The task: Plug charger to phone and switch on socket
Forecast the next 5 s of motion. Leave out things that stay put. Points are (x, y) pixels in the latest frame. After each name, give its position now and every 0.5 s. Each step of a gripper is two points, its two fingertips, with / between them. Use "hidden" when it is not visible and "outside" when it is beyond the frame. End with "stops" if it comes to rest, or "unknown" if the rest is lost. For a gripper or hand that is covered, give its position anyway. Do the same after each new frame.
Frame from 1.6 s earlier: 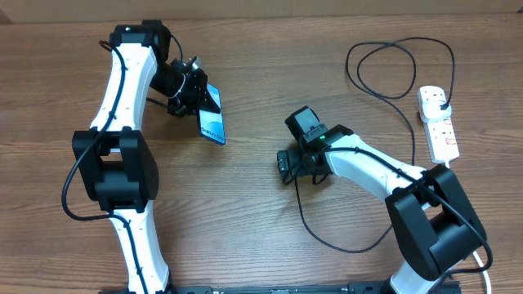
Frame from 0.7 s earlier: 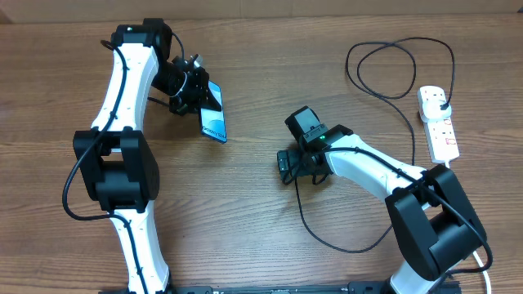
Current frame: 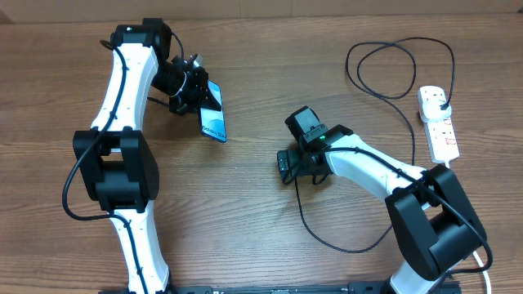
Galaxy smartphone with blue screen: (212, 111) (216, 108) (220, 106) (225, 103) (225, 103) (225, 103) (225, 103) (227, 96) (230, 84) (232, 80) (249, 79)
black charger cable plug: (295, 163) (295, 163) (295, 163) (295, 163) (295, 162) (295, 162) (296, 161) (294, 157) (283, 154) (268, 159) (262, 152)
robot's left gripper: (219, 110)/(220, 110) (219, 110)/(220, 109) (231, 109)/(231, 109) (237, 103)/(237, 103) (237, 102)/(237, 102) (237, 102)/(237, 102) (237, 102)/(237, 102) (239, 95)/(239, 95) (245, 79)/(245, 79) (244, 73)/(244, 73) (264, 68)/(264, 68)
robot's right gripper: (285, 169)/(320, 164) (285, 169)/(320, 164) (284, 168)/(319, 162) (298, 176)/(309, 174) (294, 165)/(301, 165) (295, 165)/(301, 165) (295, 166)/(301, 165) (301, 173)/(301, 173) (281, 161)/(281, 161) (268, 161)/(268, 161) (260, 153)/(260, 153)

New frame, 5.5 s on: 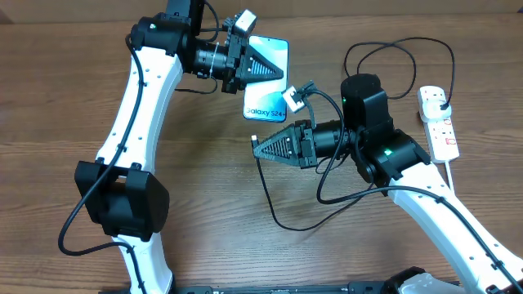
Galaxy smartphone with blue screen: (266, 78) (258, 70) (253, 66) (255, 65) (259, 64) stops
black charger cable plug: (256, 146) (257, 135) (259, 127) (259, 123) (259, 122) (259, 120) stops
robot's left gripper: (279, 74)/(280, 73) (274, 63)/(274, 63) (268, 60)/(268, 60) (269, 60)/(269, 59) (273, 58)/(273, 57) stops
robot's right gripper: (256, 150)/(256, 150) (256, 138)/(256, 138) (259, 132)/(259, 132) (259, 126)/(259, 126) stops

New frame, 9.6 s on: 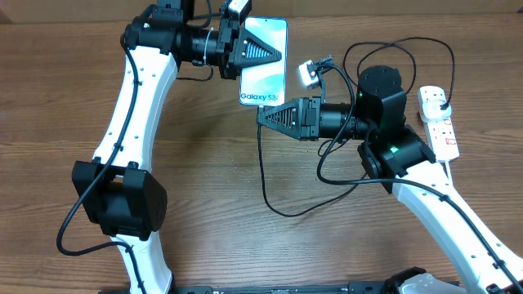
robot's right gripper: (261, 116)/(261, 116) (261, 115)/(261, 115) (262, 100)/(270, 102) (261, 126)/(265, 127) (258, 126)/(260, 126) (258, 122)/(261, 121) (258, 121)/(259, 120) (258, 122)/(258, 122) (257, 121)/(257, 121) (257, 120)/(257, 120) (267, 101)/(275, 102)

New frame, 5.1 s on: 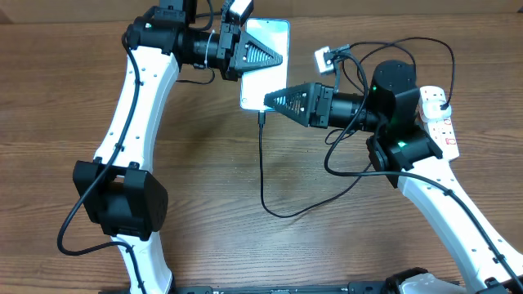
Galaxy smartphone with blue screen: (265, 65) (281, 75) (292, 81) (295, 89) (294, 110) (287, 129) (285, 136) (287, 137) (288, 138) stops
black charger cable plug: (261, 118) (274, 128) (282, 134) (285, 140) (285, 155) (280, 167) (279, 172) stops
robot's left gripper: (281, 60)/(281, 60) (304, 76)/(304, 76) (305, 76)/(305, 76) (290, 76)/(306, 65) (224, 81)/(252, 65) (202, 97)/(238, 86) stops
robot's right gripper: (268, 100)/(276, 100) (275, 103)/(278, 102) (281, 104)/(283, 104) (284, 107)/(284, 107) (288, 135)/(288, 135) (275, 154)/(275, 154) (281, 153)/(281, 153) (283, 153)/(283, 153) (282, 153)/(285, 154) (281, 151)/(292, 155) (295, 152)/(309, 158)

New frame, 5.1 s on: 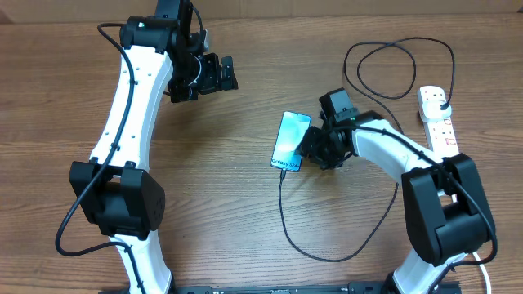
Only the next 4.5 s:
robot's right gripper: (298, 152)/(313, 158) (335, 120)/(367, 132) (419, 124)/(452, 151) (460, 121)/(488, 153) (466, 125)/(492, 156) (459, 124)/(482, 155) (458, 120)/(481, 151) (456, 122)/(478, 153) (457, 121)/(479, 152) (451, 123)/(472, 154)

